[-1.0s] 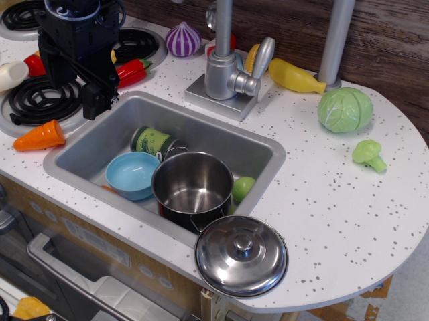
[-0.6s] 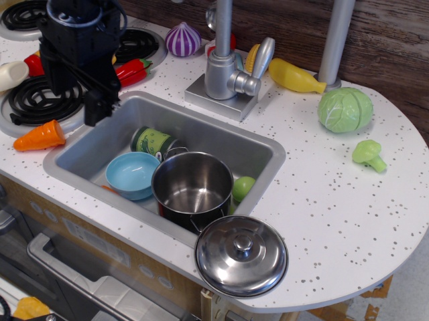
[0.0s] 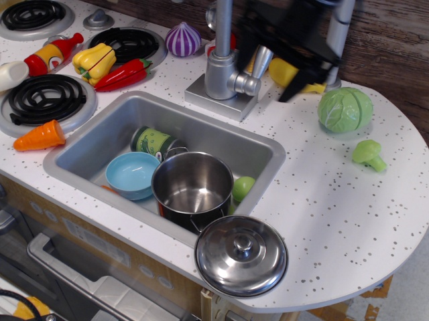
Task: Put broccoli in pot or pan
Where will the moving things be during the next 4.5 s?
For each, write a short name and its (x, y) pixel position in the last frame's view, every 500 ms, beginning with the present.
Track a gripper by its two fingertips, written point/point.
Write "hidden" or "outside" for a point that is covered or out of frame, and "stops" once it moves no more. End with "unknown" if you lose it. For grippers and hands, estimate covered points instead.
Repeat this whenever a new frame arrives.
green toy broccoli: (369, 154) (369, 154) (369, 154) (369, 154) (359, 151) (344, 142) (329, 134) (224, 117) (184, 152) (180, 189)
black robot gripper: (241, 70)/(283, 101) (306, 114)/(350, 131) (330, 130)/(376, 143) (339, 135)/(386, 147) (338, 157)/(383, 165) (323, 150)/(362, 158) (308, 143)/(340, 150) (202, 123)/(236, 134) (161, 160)/(194, 171) (160, 152)/(202, 168)

